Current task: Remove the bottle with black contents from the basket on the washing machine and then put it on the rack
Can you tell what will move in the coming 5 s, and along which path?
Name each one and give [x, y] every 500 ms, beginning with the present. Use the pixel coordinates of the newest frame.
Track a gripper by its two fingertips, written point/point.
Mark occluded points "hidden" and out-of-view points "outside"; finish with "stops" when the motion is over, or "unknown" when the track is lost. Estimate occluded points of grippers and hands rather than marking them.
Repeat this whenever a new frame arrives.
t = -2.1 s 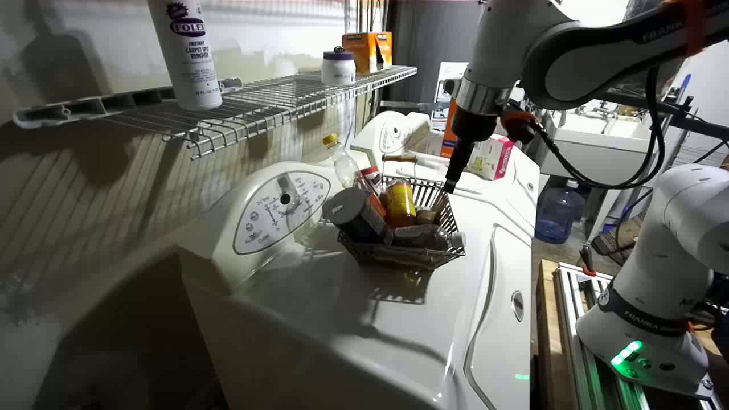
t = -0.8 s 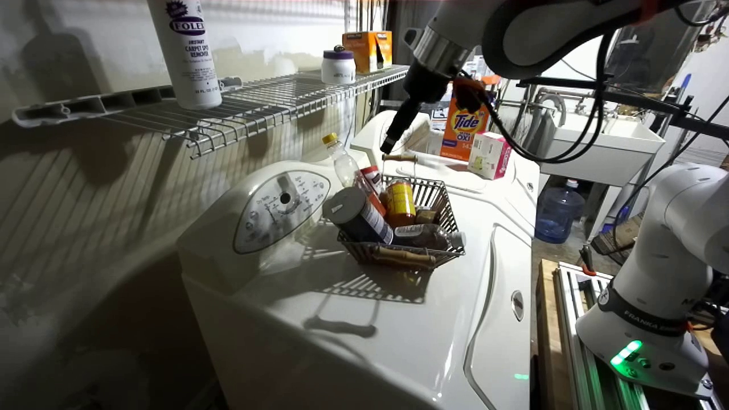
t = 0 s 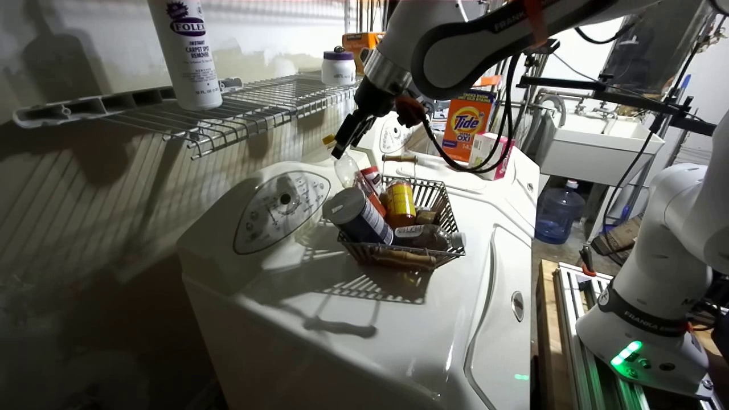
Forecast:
clear bottle with dark liquid and yellow cap: [357, 183] [355, 184] [354, 186] [354, 186] [355, 184] [356, 184] [358, 182] [361, 172] [366, 149] [370, 125] [368, 82]
gripper: [352, 145]/[336, 156] [346, 152]/[334, 160] [344, 153]/[339, 157] [345, 153]/[337, 158] [347, 154]/[331, 166] [342, 154]/[331, 163] [340, 151]/[332, 158] [353, 140]/[345, 146] [369, 114]/[361, 118] [375, 84]/[367, 88] [377, 28]/[368, 31]

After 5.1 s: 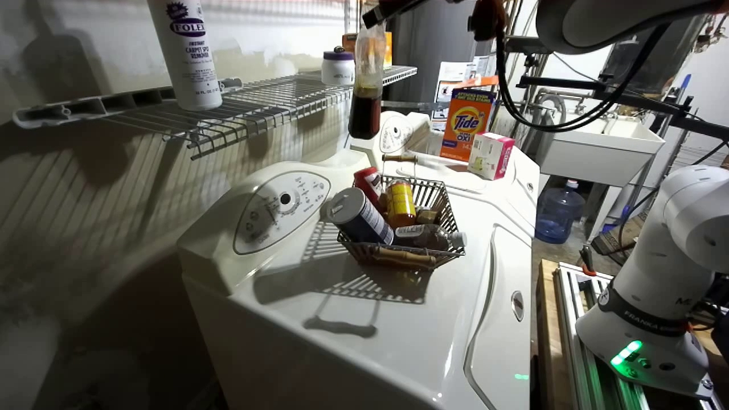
clear bottle with dark liquid and yellow cap: [368, 75] [347, 34] [311, 29] [282, 31] [270, 43] [268, 49] stops
gripper: [376, 18]/[366, 21] outside outside outside outside outside outside outside outside [370, 7]/[347, 13] [385, 25]/[366, 33]

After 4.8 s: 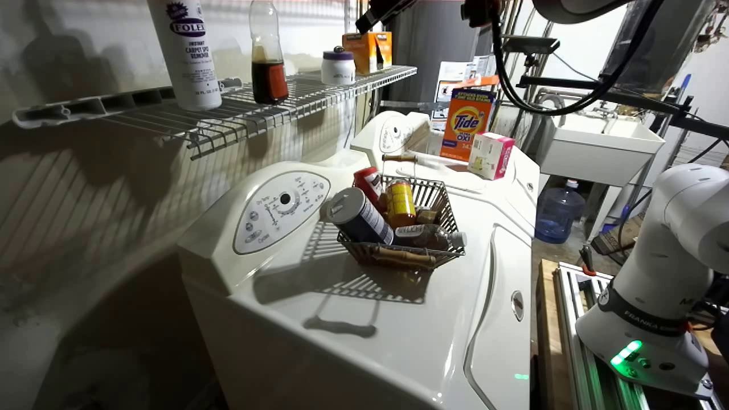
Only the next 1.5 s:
gripper: [381, 19]/[360, 27] [390, 31]/[371, 40] stops

